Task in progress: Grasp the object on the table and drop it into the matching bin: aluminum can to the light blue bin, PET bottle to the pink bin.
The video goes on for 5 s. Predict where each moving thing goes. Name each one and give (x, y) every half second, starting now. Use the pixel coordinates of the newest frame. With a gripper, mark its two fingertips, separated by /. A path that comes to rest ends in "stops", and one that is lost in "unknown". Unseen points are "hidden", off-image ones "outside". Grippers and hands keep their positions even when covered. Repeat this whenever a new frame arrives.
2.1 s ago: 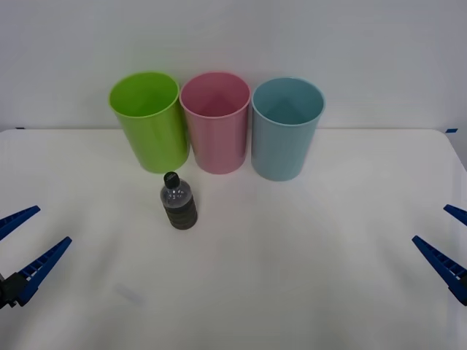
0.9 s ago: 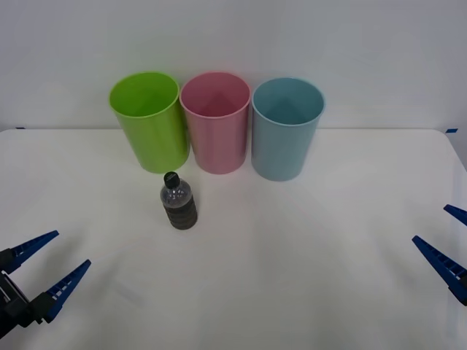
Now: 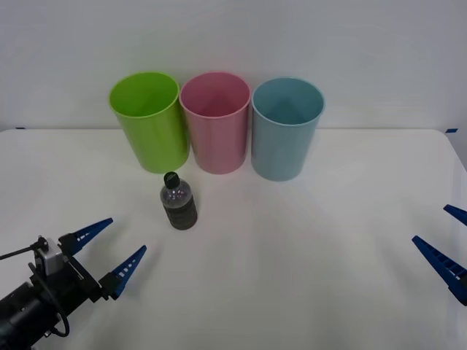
PET bottle with dark label and black cap: (179, 202) (179, 202) (179, 202) (178, 201) (178, 201) (174, 198) (168, 198) (155, 196) (140, 170) (139, 122) (156, 70)
robot's left gripper: (142, 245)/(111, 220) (166, 228)/(134, 206) (186, 212)/(154, 191) (195, 199)/(165, 179) (198, 198)/(168, 179) (190, 193)/(176, 184) (183, 191)/(175, 186) (171, 190)/(163, 184) (158, 165)/(150, 158) (146, 99)/(138, 96) (166, 45)/(155, 44)

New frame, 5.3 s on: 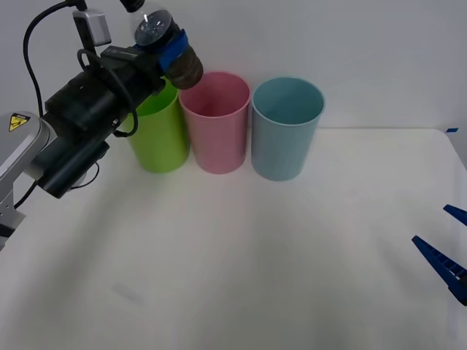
PET bottle with dark label and black cap: (165, 42) (180, 37) (195, 32) (209, 30) (217, 103) hidden hidden hidden hidden hidden hidden
robot's left gripper: (181, 28)/(170, 28) (208, 17)/(198, 16) (222, 17)/(211, 15) (225, 16)/(211, 13) (240, 17)/(197, 10) (234, 21)/(194, 14) (201, 39)/(164, 31) (160, 77)/(127, 65) (118, 140)/(90, 118) (91, 192)/(66, 164) (67, 219)/(40, 188)

